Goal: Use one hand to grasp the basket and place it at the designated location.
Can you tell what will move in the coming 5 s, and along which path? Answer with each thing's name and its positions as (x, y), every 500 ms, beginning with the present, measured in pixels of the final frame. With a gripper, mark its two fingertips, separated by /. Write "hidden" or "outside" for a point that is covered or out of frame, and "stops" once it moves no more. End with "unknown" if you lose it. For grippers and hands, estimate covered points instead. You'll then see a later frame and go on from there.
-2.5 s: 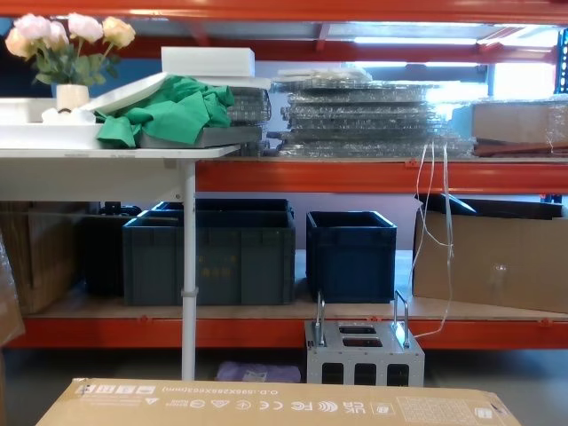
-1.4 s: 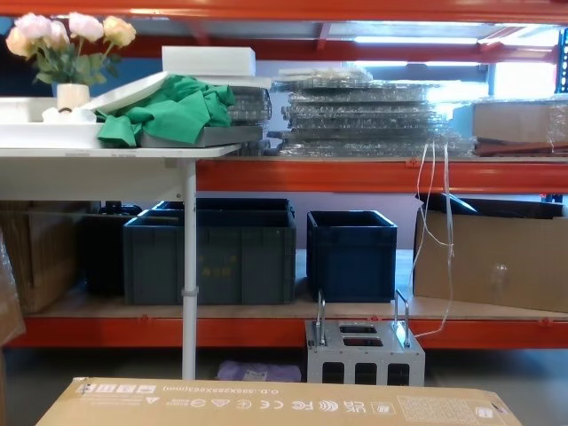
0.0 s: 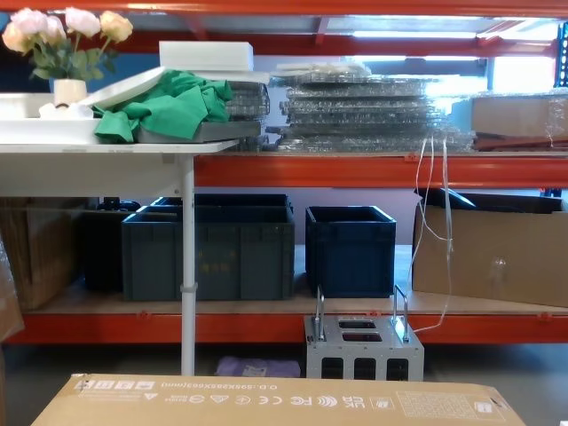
clear plastic basket with brown handle: hidden hidden hidden hidden hidden (564, 284) (541, 306) (506, 313) (477, 322) (453, 333) (425, 348)
black two-finger gripper: outside outside outside outside outside outside outside outside outside (535, 323)/(529, 319) (491, 355)/(486, 350)

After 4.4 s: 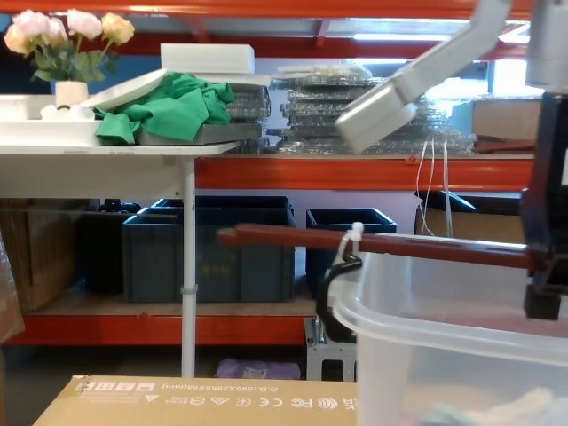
clear plastic basket with brown handle: (458, 330) (431, 345) (403, 359) (379, 375) (377, 388) (377, 398) (379, 401) (380, 400) (380, 398) (377, 395) (375, 392)
black two-finger gripper: (543, 317)/(538, 312) (500, 349)/(495, 344) (457, 381)/(452, 375) (421, 414)/(415, 407) (425, 424)/(419, 424) (421, 424)/(417, 424) (423, 424)/(419, 424) (427, 424)/(423, 424) (431, 424)/(427, 424) (436, 424)/(430, 424) (440, 422)/(434, 411)

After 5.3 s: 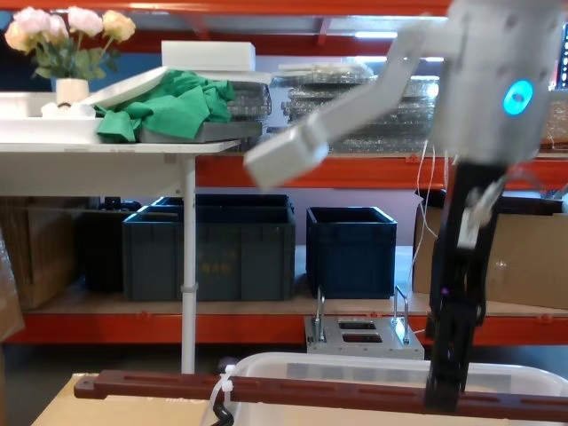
black two-finger gripper: (441, 408)/(435, 367) (442, 370)/(436, 333) (442, 351)/(438, 314) (444, 355)/(439, 317) (446, 363)/(442, 325) (441, 370)/(438, 332) (440, 405)/(436, 368) (443, 424)/(438, 395) (445, 424)/(440, 407) (447, 424)/(442, 419) (448, 424)/(444, 424)

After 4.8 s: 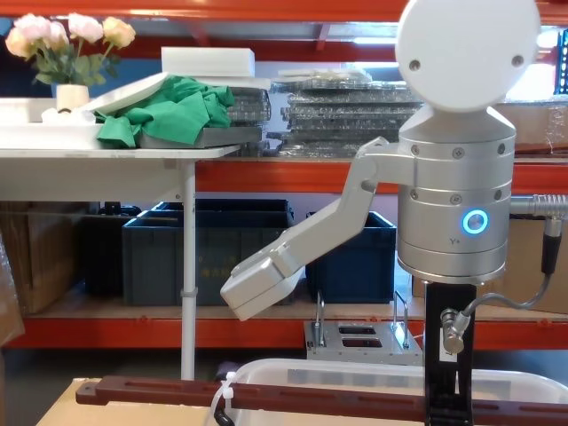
clear plastic basket with brown handle: (375, 397) (375, 397) (375, 396) (375, 393) (375, 394) (375, 394) (375, 391) (376, 388) (377, 384) (419, 353) (442, 339)
black two-finger gripper: (448, 424)/(444, 424) (448, 424)/(444, 424) (448, 424)/(444, 424) (453, 424)/(448, 424) (452, 424)/(447, 424) (451, 424)/(447, 424) (452, 424)/(448, 424) (454, 424)/(450, 421) (455, 424)/(452, 418) (506, 342)/(504, 335) (535, 309)/(533, 303)

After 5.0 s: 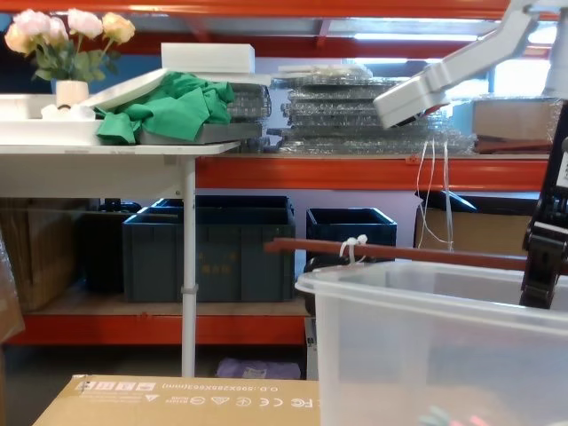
clear plastic basket with brown handle: (442, 339) (469, 330) (521, 318) (552, 311) hidden hidden hidden hidden hidden hidden hidden

